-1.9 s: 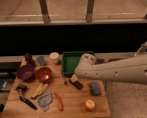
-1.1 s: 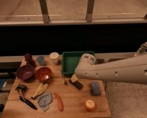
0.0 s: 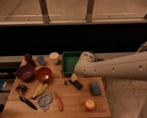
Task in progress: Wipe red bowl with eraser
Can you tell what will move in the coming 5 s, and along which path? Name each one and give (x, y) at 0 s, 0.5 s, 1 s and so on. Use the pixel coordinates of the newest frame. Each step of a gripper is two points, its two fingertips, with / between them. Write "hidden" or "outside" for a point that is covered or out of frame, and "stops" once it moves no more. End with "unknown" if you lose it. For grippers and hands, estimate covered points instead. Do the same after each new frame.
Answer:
black eraser: (76, 84) (76, 84) (76, 84) (76, 84) (76, 84) (76, 84) (76, 84) (76, 84) (77, 84) (75, 83) (68, 80)
robot's right gripper: (72, 79)/(85, 69) (69, 79)/(80, 69) (69, 79)/(79, 69) (69, 83)/(81, 73) (68, 86)/(80, 76) (67, 87)/(77, 78) (70, 87)/(81, 78) (72, 87)/(83, 79) (75, 87)/(81, 82) (78, 85)/(79, 85) (72, 82)/(73, 81)

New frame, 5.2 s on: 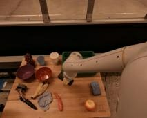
black eraser: (66, 79) (58, 71) (54, 64) (53, 64) (50, 65) (48, 67) (46, 71) (47, 71) (50, 67) (44, 68) (41, 72)
robot's right gripper: (68, 81)/(68, 80) (60, 72)/(61, 71) (57, 65)/(57, 65) (57, 66)/(57, 65) (52, 65)/(52, 65) (49, 69)/(50, 69) (49, 72)/(49, 71) (50, 73)/(50, 72) (52, 69)/(52, 68) (46, 69)/(46, 68) (42, 74)/(42, 73)

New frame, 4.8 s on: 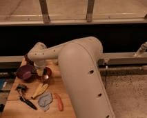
black eraser: (39, 72) (45, 73) (47, 70) (41, 71) (39, 71) (41, 69) (43, 67) (39, 71) (41, 74) (45, 71) (42, 66)
robot's right gripper: (41, 72)/(42, 71) (47, 74)/(48, 73) (49, 71)/(50, 70) (41, 69)/(42, 68) (43, 74)/(43, 73) (48, 73)/(48, 72) (47, 68)/(47, 67) (42, 70)/(42, 69) (42, 75)/(42, 74) (48, 72)/(48, 71) (44, 67)/(45, 66)

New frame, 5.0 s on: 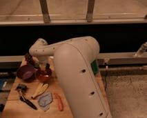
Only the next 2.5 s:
black eraser: (42, 66) (41, 69) (47, 70) (47, 71) (44, 73) (42, 74)
robot's right gripper: (44, 67)/(45, 66) (43, 69)/(43, 68) (49, 73)/(49, 72) (52, 69)/(52, 68) (47, 68)/(47, 67) (41, 73)/(41, 72)

